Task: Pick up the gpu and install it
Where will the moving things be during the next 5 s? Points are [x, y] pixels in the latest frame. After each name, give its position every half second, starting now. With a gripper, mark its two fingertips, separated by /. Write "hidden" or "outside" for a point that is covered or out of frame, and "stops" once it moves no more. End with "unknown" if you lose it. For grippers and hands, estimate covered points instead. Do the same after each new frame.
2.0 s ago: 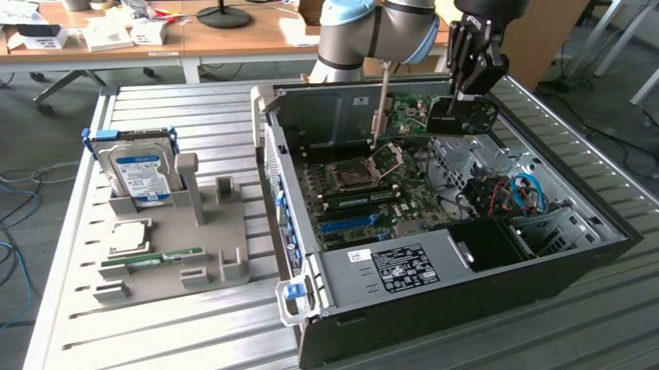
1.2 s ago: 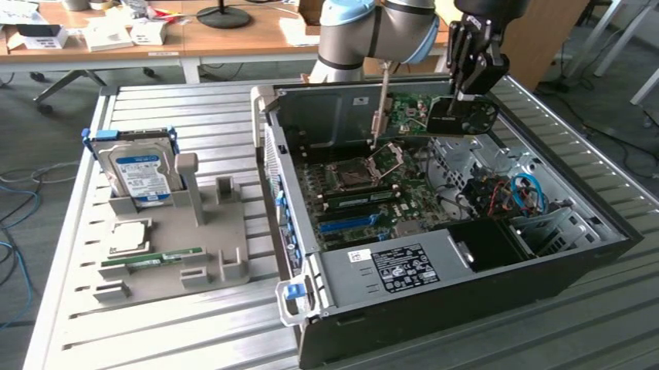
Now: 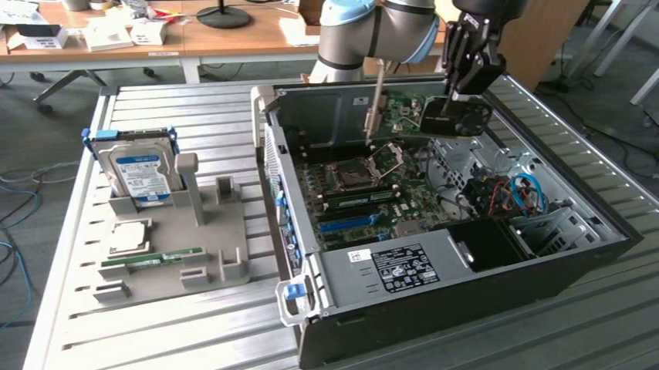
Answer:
graphics card: [429, 114] [427, 114] [424, 114] [422, 113] [420, 114] stops
gripper: [445, 109]/[448, 116] [442, 108]/[445, 115] [439, 107]/[442, 114] [437, 107]/[440, 114] [436, 109]/[440, 116] [436, 110]/[441, 117] stops

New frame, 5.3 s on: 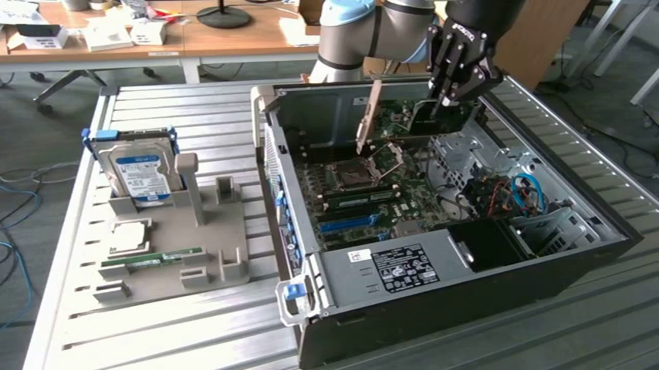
graphics card: [415, 117] [415, 118] [412, 121] [409, 124] [407, 128] [405, 130] [404, 133] [403, 135] stops
gripper: [430, 111]/[436, 118] [430, 111]/[436, 118] [429, 113]/[434, 120] [425, 115]/[431, 123] [422, 120]/[428, 128] [421, 124]/[426, 132] [421, 124]/[426, 132] [420, 126]/[425, 134] [418, 129]/[423, 137] stops

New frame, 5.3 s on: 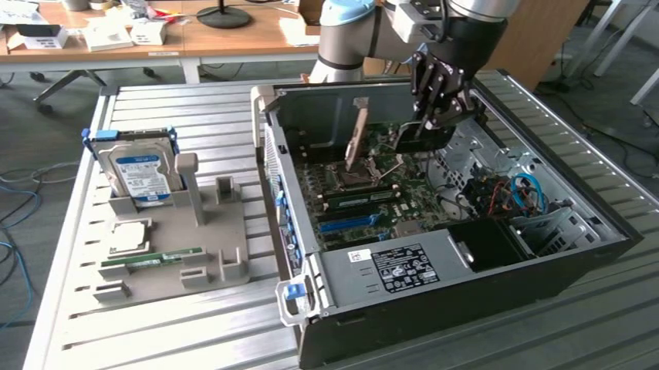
graphics card: [401, 139] [397, 140] [393, 140] [390, 141] [387, 143] [386, 147] [384, 151] [383, 156] [382, 159] stops
gripper: [416, 131]/[420, 138] [412, 131]/[417, 139] [408, 132]/[413, 140] [404, 133]/[409, 140] [403, 135]/[407, 142] [401, 138]/[406, 146] [400, 143]/[404, 150] [398, 147]/[403, 155] [397, 151]/[401, 159] stops

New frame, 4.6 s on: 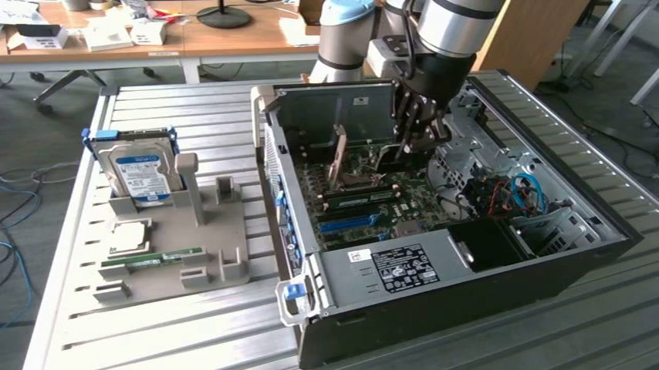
graphics card: [382, 160] [382, 163] [383, 165] [384, 167] [384, 169] [384, 170] [383, 173] [381, 177] [380, 180] stops
gripper: [396, 152]/[401, 160] [398, 154]/[402, 162] [399, 157]/[404, 165] [400, 160]/[405, 168] [401, 161]/[405, 169] [400, 162]/[405, 170] [399, 166]/[403, 174] [398, 170]/[402, 178] [396, 173]/[401, 181] stops

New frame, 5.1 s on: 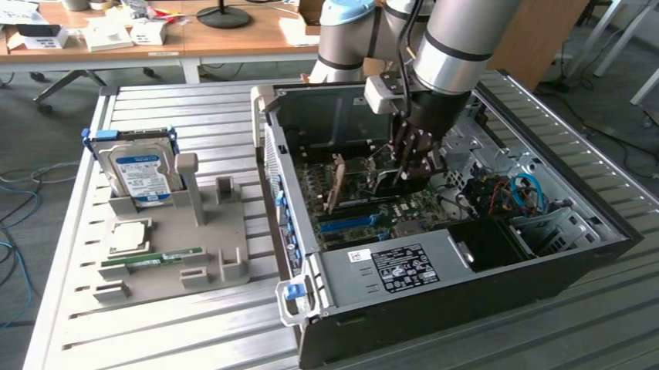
graphics card: [378, 184] [373, 186] [370, 187] [370, 188] [369, 190] [368, 192] [364, 193] stops
gripper: [394, 177]/[398, 185] [389, 178]/[393, 186] [387, 178]/[391, 187] [386, 180]/[390, 188] [385, 183]/[389, 191] [384, 184]/[388, 192] [381, 185]/[384, 193] stops

